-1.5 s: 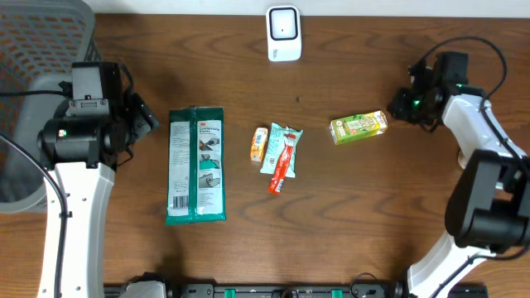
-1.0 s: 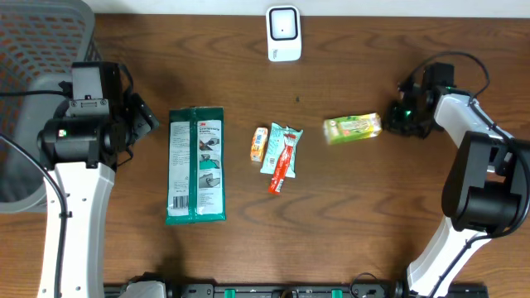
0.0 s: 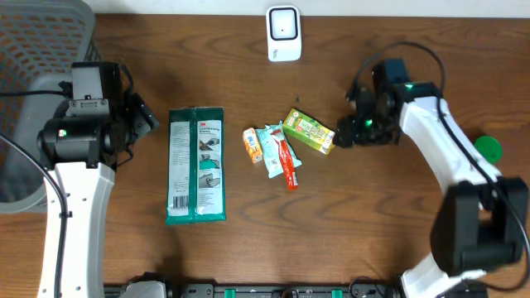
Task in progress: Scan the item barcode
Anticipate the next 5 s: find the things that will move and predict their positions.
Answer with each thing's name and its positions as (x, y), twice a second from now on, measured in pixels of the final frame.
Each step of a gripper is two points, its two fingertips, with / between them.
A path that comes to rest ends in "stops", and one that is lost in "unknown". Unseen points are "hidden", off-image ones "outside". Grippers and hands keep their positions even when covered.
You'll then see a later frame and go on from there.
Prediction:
green juice carton: (309, 131) (309, 131) (309, 131) (310, 130) (306, 126) (301, 92) (291, 38) (285, 12) (284, 19) (283, 25) (286, 24)
robot's right gripper: (334, 140)/(356, 138) (318, 130)/(340, 113) (313, 145)/(331, 127) (309, 144)/(328, 127) (308, 139)/(318, 131) (304, 119)/(314, 114) (294, 34)/(304, 31) (269, 13)/(274, 15) (284, 22)/(287, 27) (280, 30)/(282, 35) (279, 27)/(281, 32)

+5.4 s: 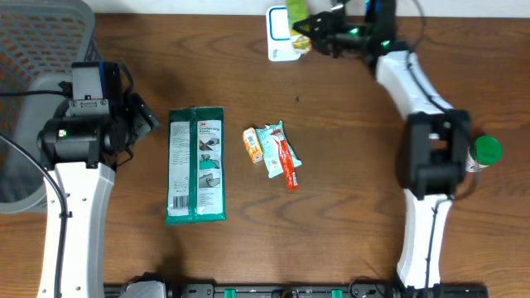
green juice carton: (298, 23) (342, 112) (355, 160) (355, 160) (383, 156) (413, 154) (419, 154) (444, 158) hidden hidden hidden
robot's right gripper: (299, 27)/(302, 34) (371, 82)/(387, 86) (371, 132)/(394, 132) (330, 151)/(360, 136) (374, 155)/(404, 144) (410, 132)/(445, 127) (364, 126)/(383, 125) (411, 157)/(433, 162) (393, 147)/(430, 158) (344, 137)/(375, 146) (326, 142)/(357, 148)

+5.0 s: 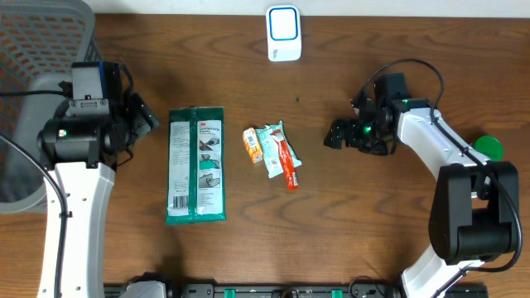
robot's right gripper: (326, 142)/(357, 148) (326, 142)/(357, 148) (326, 142)/(357, 148) (326, 142)/(357, 148) (326, 142)/(357, 148) (323, 138)/(354, 144) (313, 131)/(326, 133) (278, 130)/(297, 127) (277, 138)/(288, 135) (280, 139)/(289, 137) (281, 142)/(288, 141)

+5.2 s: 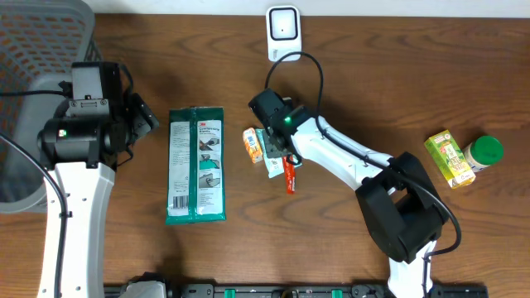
red stick sachet: (288, 164) (286, 160) (285, 154) (284, 147) (280, 103) (266, 31) (270, 9) (283, 2) (292, 2) (301, 13) (321, 40)
robot's right gripper: (284, 144)/(288, 144) (288, 141)/(288, 141) (293, 122)/(293, 122) (291, 124)/(291, 124) (286, 71)/(286, 71) (280, 2)/(280, 2) outside outside outside outside (331, 23)/(331, 23)

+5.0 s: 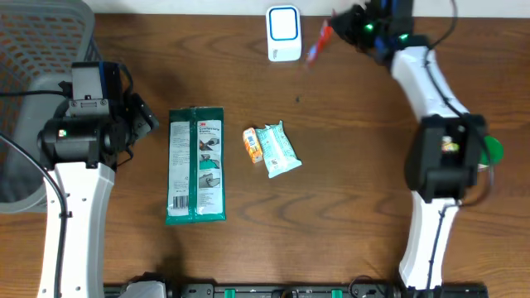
green juice carton: (450, 158) (451, 158) (455, 157) hidden hidden hidden hidden hidden hidden (465, 160) (465, 160)
red stick sachet: (321, 40) (369, 118) (406, 166) (420, 167) (434, 169) (436, 171) (436, 172) (436, 173) (436, 173) (436, 173) hidden
white jar with green lid: (482, 154) (482, 154) (482, 154) (490, 157) (499, 160) (501, 161) stops
robot's right gripper: (331, 23)/(331, 23) (368, 120)/(368, 120) (402, 150)/(402, 150) (439, 148)/(439, 148) (436, 154)/(437, 154) (443, 161)/(443, 161) (428, 154)/(447, 150) (409, 153)/(449, 147) (373, 135)/(408, 138) (326, 127)/(352, 130) (270, 140)/(296, 131)

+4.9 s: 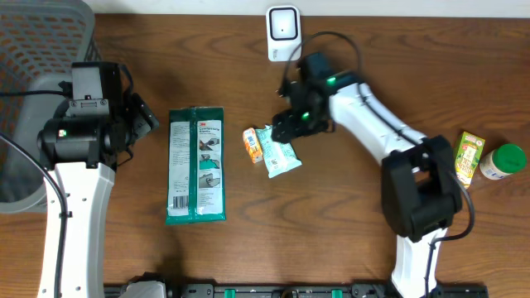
light teal wipes packet: (277, 149) (277, 149) (281, 148) (285, 147) (320, 142) (325, 150) (322, 153) stops
robot's right gripper: (275, 137)/(300, 130) (271, 137)/(296, 128) (273, 142)/(292, 136) (280, 141)/(280, 141) (327, 131)/(327, 131) (324, 145)/(328, 144) (315, 148)/(338, 144) (313, 151)/(332, 147) (312, 147)/(330, 144) (321, 140)/(338, 138) (319, 144)/(334, 143)

